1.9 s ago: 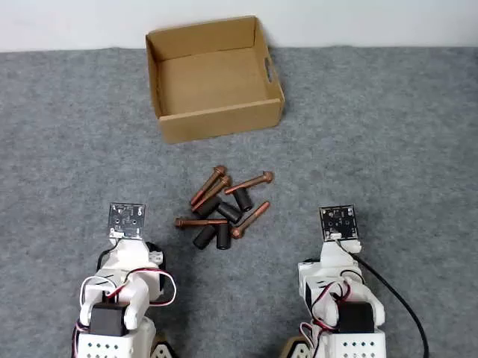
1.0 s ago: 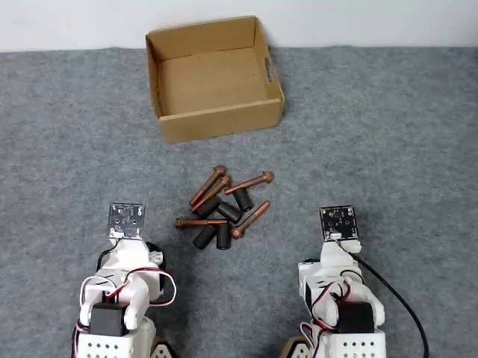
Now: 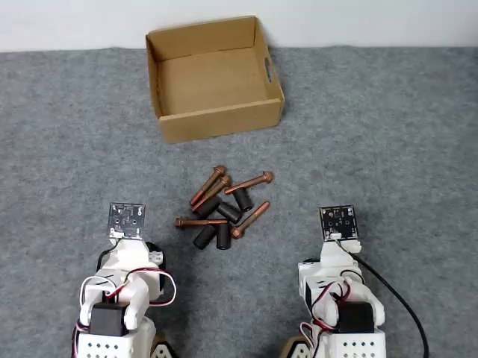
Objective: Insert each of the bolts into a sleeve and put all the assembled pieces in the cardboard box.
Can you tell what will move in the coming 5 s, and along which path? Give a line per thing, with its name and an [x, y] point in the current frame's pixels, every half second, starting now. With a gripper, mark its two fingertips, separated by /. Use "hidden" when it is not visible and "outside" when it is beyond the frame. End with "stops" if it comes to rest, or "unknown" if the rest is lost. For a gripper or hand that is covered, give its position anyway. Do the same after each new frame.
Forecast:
right gripper: [311, 268]/[320, 268] [311, 268]/[320, 268] [312, 241]/[320, 240] [308, 208]/[317, 206] [273, 189]/[288, 184] [247, 192]/[266, 185] [232, 200]/[252, 191] [234, 201]/[250, 194] [235, 192]/[250, 186] [279, 208]/[295, 205] [335, 230]/[352, 231]

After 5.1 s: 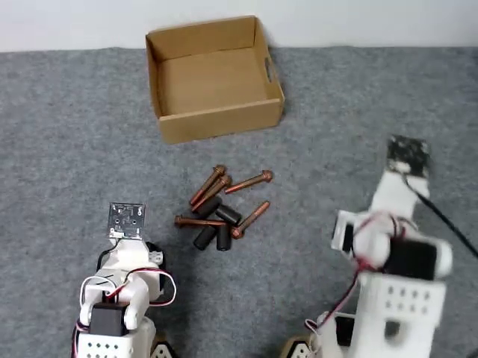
copper bolt: [249, 182] [249, 182] [249, 182] [249, 182] [249, 182] [249, 182] [249, 182] [249, 182] hidden hidden [235, 181]
left gripper: [142, 255]/[151, 255] [142, 255]/[151, 255] [142, 255]/[151, 255] [134, 240]/[143, 240] [122, 214]/[131, 215] [193, 184]/[205, 191] [238, 177]/[249, 191] [246, 168]/[260, 186] [252, 175]/[258, 184] [245, 173]/[252, 182] [237, 171]/[245, 179]
right gripper: [346, 234]/[363, 236] [347, 238]/[366, 243] stops

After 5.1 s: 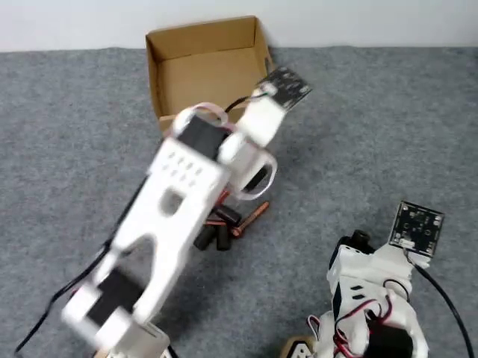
black sleeve: [359, 240] [311, 243] [263, 247] [214, 250] [212, 249] [213, 247] [213, 248] [225, 245] [279, 220] [274, 172] [261, 95]
copper bolt: [235, 181] [216, 193] [197, 204] [178, 216] [193, 218] [202, 231] [212, 247] [226, 244] [280, 212] [275, 165] [262, 90]
left gripper: [236, 171]/[244, 178] [210, 181]/[221, 186] [185, 191]/[198, 195] [159, 201]/[176, 203] [178, 202]/[196, 205] [184, 221]/[204, 224] [184, 230]/[214, 242] [172, 228]/[200, 241] [122, 216]/[128, 217] [127, 236]/[135, 238] [133, 245]/[141, 245]
right gripper: [349, 239]/[368, 246] [301, 245]/[320, 245] [254, 251]/[272, 244] [207, 257]/[224, 242] [203, 254]/[221, 239] [204, 254]/[221, 238] [204, 254]/[222, 239] [217, 248]/[234, 234] [269, 215]/[288, 212] [262, 169]/[284, 167] [249, 94]/[271, 92]

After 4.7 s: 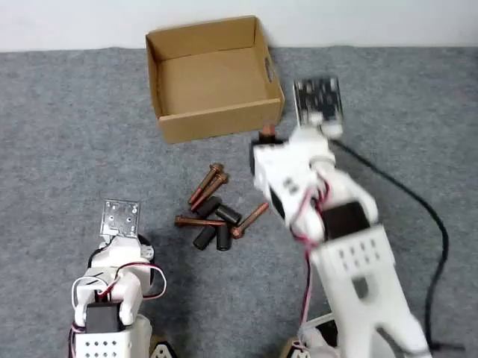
black sleeve: [267, 145] [258, 62] [241, 68] hidden hidden hidden hidden [257, 93] stops
copper bolt: [267, 139] [258, 57] [241, 63] [245, 70] [248, 77] [250, 81] stops
right gripper: [255, 143]/[277, 141] [246, 60]/[267, 59] [232, 69]/[249, 66] [237, 82]/[256, 78] [241, 94]/[262, 90] [238, 124]/[260, 118] [225, 179]/[245, 170] [218, 213]/[236, 202] [221, 216]/[236, 206] [222, 209]/[236, 201] [239, 191]/[254, 184]

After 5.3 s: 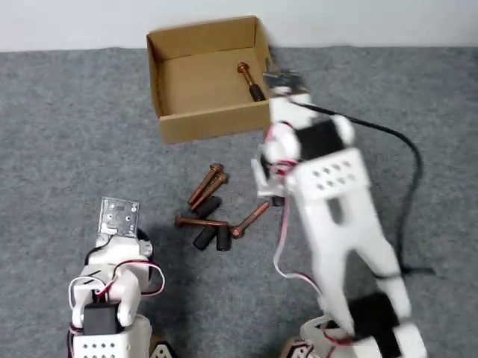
black sleeve: hidden hidden [341, 242] [341, 241] [341, 241] [341, 241] [341, 241] [341, 241] [341, 240] [328, 239] [298, 238]
copper bolt: [205, 183] [205, 183] [205, 183] [205, 183] [205, 183] [206, 184] [207, 184] [207, 182] [207, 180] [200, 178] [182, 174]
left gripper: [131, 240]/[140, 241] [130, 216]/[139, 217] [162, 202]/[174, 206] [195, 182]/[208, 190] [204, 168]/[220, 180] [205, 167]/[220, 177] [205, 167]/[219, 175] [207, 166]/[218, 174] [208, 165]/[218, 172] [200, 165]/[210, 170] [177, 167]/[190, 170]
right gripper: [265, 181]/[281, 177] [329, 225]/[347, 226] [330, 238]/[349, 242] [331, 238]/[350, 244] [331, 238]/[350, 244] [331, 238]/[350, 244] [331, 238]/[350, 244] [331, 238]/[350, 244] [330, 237]/[350, 243] [318, 237]/[337, 241] [287, 237]/[307, 236]

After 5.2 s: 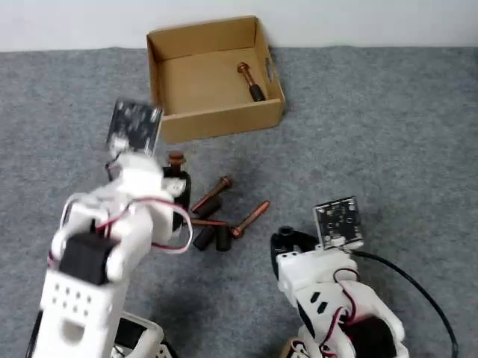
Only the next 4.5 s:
black sleeve: [285, 237] [250, 239] [214, 241] [215, 241] [215, 240] [215, 241] [224, 240] [249, 233] [278, 228] [288, 224]
copper bolt: [175, 172] [176, 185] [178, 198] [188, 207] [197, 216] [205, 233] [224, 238] [250, 229] [278, 222] [288, 217]
left gripper: [167, 168]/[181, 169] [165, 179]/[181, 179] [162, 191]/[181, 189] [173, 201]/[192, 200] [184, 211]/[202, 212] [188, 225]/[217, 233] [176, 218]/[201, 228] [144, 206]/[150, 207] [127, 216]/[134, 217] [125, 219]/[132, 220]
right gripper: [275, 237]/[294, 234] [239, 241]/[258, 232] [204, 244]/[222, 230] [205, 244]/[222, 230] [205, 245]/[222, 230] [205, 246]/[222, 230] [214, 241]/[231, 226] [238, 231]/[256, 219] [268, 222]/[287, 217] [278, 217]/[298, 213]

